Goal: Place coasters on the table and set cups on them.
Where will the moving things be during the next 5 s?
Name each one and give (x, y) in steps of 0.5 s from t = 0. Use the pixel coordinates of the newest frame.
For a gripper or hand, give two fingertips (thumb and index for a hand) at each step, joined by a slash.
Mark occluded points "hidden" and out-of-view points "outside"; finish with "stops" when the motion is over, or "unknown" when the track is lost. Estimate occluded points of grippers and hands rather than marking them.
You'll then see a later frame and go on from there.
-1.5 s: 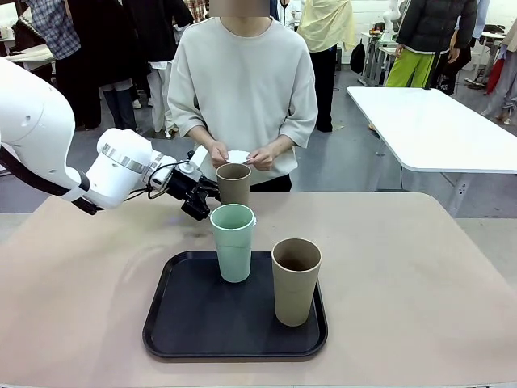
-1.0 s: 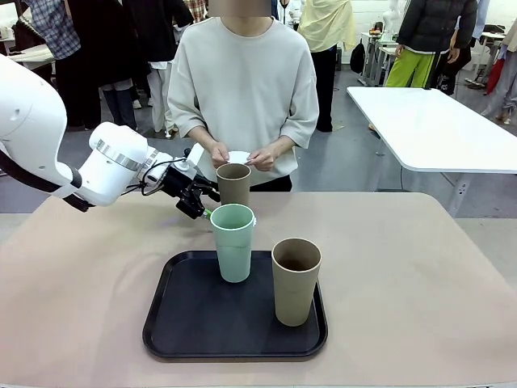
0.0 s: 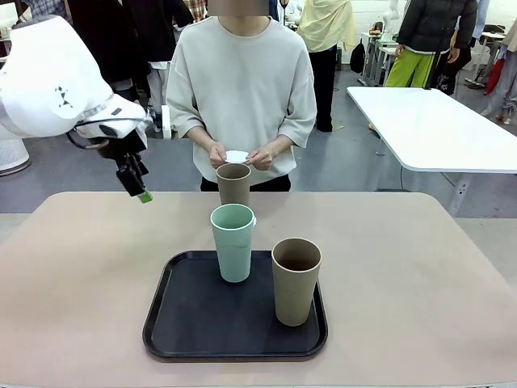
white scalloped coaster: (237, 157) (237, 156) (237, 156) (237, 157) (237, 157) (237, 156) (246, 157) (297, 169) (374, 213) (383, 221) (383, 221)
white scalloped coaster: (235, 157) (235, 156) (235, 156) (235, 157) (235, 157) (235, 156) (235, 157) (234, 158) (230, 158) (226, 159) (223, 163)
hand on the left: (225, 158)/(226, 162) (226, 157)/(226, 162) (227, 157)/(226, 162) (226, 157)/(226, 162) (225, 157)/(226, 162) (225, 156)/(226, 161) (225, 156)/(226, 162) (224, 156)/(227, 162) (220, 155)/(224, 162) (216, 157)/(220, 164) (215, 163)/(217, 169)
hand on the right: (247, 157)/(246, 162) (246, 156)/(246, 162) (246, 156)/(246, 162) (246, 157)/(246, 162) (246, 156)/(246, 162) (246, 155)/(246, 160) (254, 156)/(254, 162) (303, 165)/(301, 169) (378, 207)/(387, 201) (362, 205)/(372, 200) (254, 169)/(258, 172)
robot's left gripper: (146, 202)/(146, 176) (162, 177)/(134, 168) (141, 211)/(109, 200) (142, 207)/(110, 197) (118, 202)/(95, 213) outside outside outside stops

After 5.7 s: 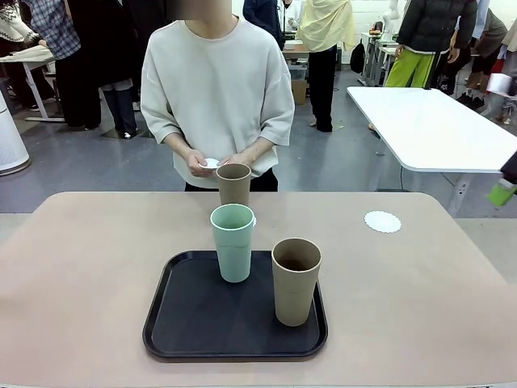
white scalloped coaster: (213, 163) (217, 164) (226, 162) (232, 160) (234, 159) stops
hand on the left: (205, 164)/(211, 170) (210, 165)/(214, 171) (221, 162)/(221, 168) (229, 159)/(225, 165) (233, 159)/(226, 164) stops
hand on the right: (220, 163)/(224, 167) (224, 162)/(227, 167) (232, 160)/(235, 165) (237, 159)/(241, 164) (239, 159)/(242, 164) stops
robot's right gripper: outside/(498, 201) (450, 201)/(439, 220) (446, 214)/(446, 236) (440, 211)/(441, 235) (368, 211)/(376, 240) (353, 240)/(368, 271) (356, 248)/(373, 278) (353, 246)/(370, 277) (339, 244)/(355, 277) (335, 261)/(352, 293) (327, 262)/(342, 292)

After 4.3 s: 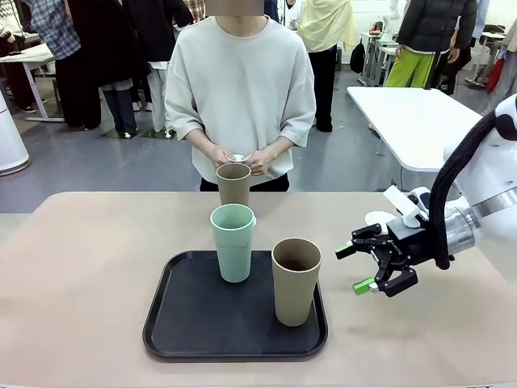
brown cup: (295, 281) (295, 281) (295, 281) (295, 281) (295, 281) (295, 281) (295, 281) (294, 283) (294, 283) (312, 256) (345, 216)
robot's right gripper: (338, 254)/(353, 286) (331, 265)/(347, 296) (319, 261)/(334, 291) (310, 263)/(326, 293) (302, 267)/(319, 298) (297, 271)/(315, 302) (292, 276)/(310, 307) (283, 278)/(302, 309) (278, 284)/(294, 312) (287, 268)/(301, 295) (335, 208)/(347, 232)

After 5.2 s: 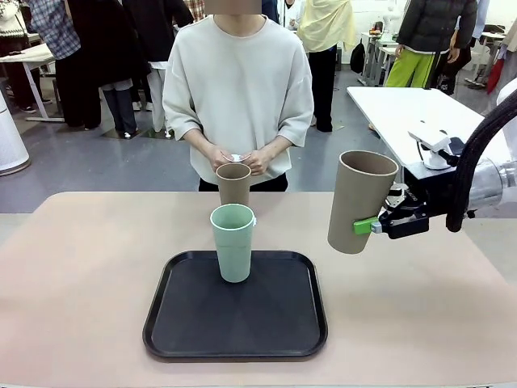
brown cup: (359, 201) (393, 180) (426, 158) (447, 145) (441, 150) (417, 175) (403, 185) (399, 186) (395, 188) (393, 189) (391, 190)
robot's right gripper: (341, 204)/(352, 227) (337, 209)/(350, 233) (402, 165)/(412, 183) (427, 149)/(437, 164) (426, 151)/(435, 165) (401, 177)/(411, 192) (389, 189)/(399, 204) (385, 192)/(395, 207) (384, 191)/(392, 204) (380, 190)/(386, 202) (379, 192)/(386, 204)

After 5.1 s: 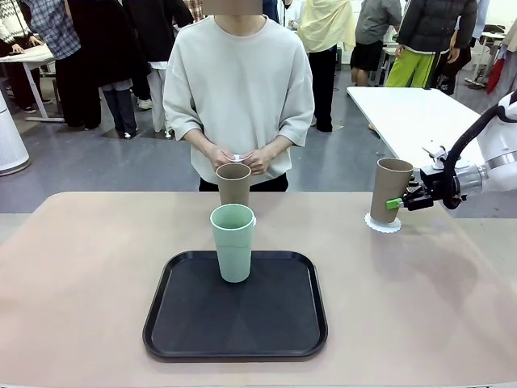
robot's right gripper: (379, 193)/(386, 204) (379, 194)/(386, 205) (380, 198)/(387, 209) (381, 198)/(388, 209) (381, 199)/(390, 212) (381, 202)/(390, 215) (382, 203)/(391, 216) (387, 207)/(397, 220) (404, 205)/(413, 218) (433, 198)/(442, 214) (458, 185)/(462, 203)

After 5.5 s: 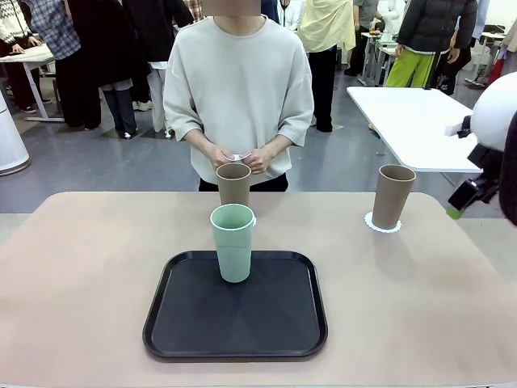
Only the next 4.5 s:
white scalloped coaster: (237, 158) (236, 158) (235, 157) (235, 157) (236, 158) (236, 158) (235, 158) (234, 158) (230, 160) (126, 198)
hand on the left: (233, 157)/(229, 162) (232, 157)/(229, 162) (231, 156)/(228, 162) (231, 156)/(228, 162) (232, 157)/(229, 162) (232, 157)/(229, 162) (231, 157)/(228, 162) (232, 157)/(228, 162) (220, 158)/(223, 164) (121, 191)/(112, 189)
robot's right gripper: (478, 197)/(450, 210) (507, 222)/(469, 235) (504, 220)/(467, 231) (505, 221)/(468, 232) (502, 221)/(465, 229) outside outside outside outside outside

